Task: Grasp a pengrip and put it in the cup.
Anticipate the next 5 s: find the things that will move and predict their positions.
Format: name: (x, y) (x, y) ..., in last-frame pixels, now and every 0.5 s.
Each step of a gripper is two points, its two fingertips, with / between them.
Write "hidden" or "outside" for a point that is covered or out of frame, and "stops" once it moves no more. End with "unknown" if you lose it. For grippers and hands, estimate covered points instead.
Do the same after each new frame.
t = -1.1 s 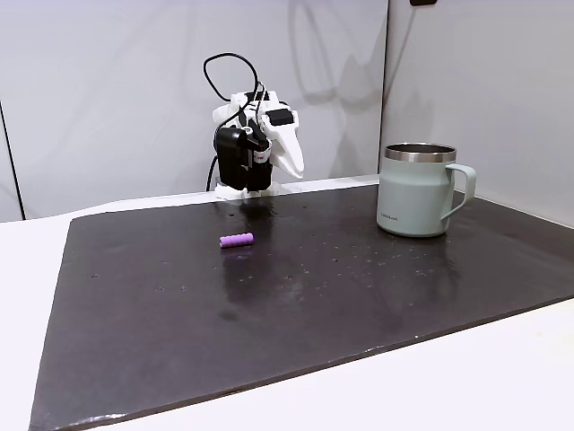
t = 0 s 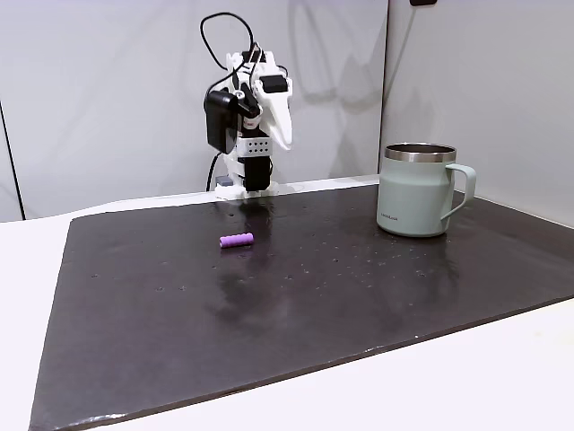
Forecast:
purple pen grip: (237, 241) (237, 241) (237, 241) (237, 241) (237, 241) (235, 241) (230, 220) (237, 158) (267, 112) (327, 105) (376, 104)
white robot gripper: (289, 145)/(288, 151) (272, 167)/(265, 169) (254, 189)/(243, 187) (243, 213)/(228, 206) (239, 239)/(225, 228) (238, 248)/(230, 241) (231, 226)/(225, 220) (238, 161)/(231, 156) (269, 113)/(261, 110) (330, 108)/(321, 105) (380, 107)/(370, 106)

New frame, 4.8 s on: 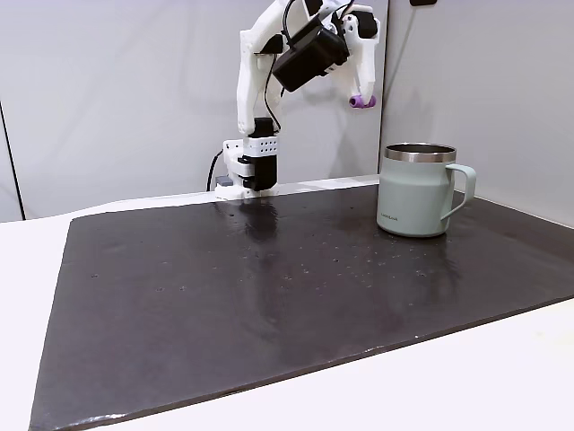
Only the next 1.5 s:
purple pen grip: (362, 101) (395, 109) (415, 113) hidden
white robot gripper: (367, 104)/(357, 102) (400, 111)/(390, 111) (438, 106)/(411, 117) (463, 92)/(413, 119)

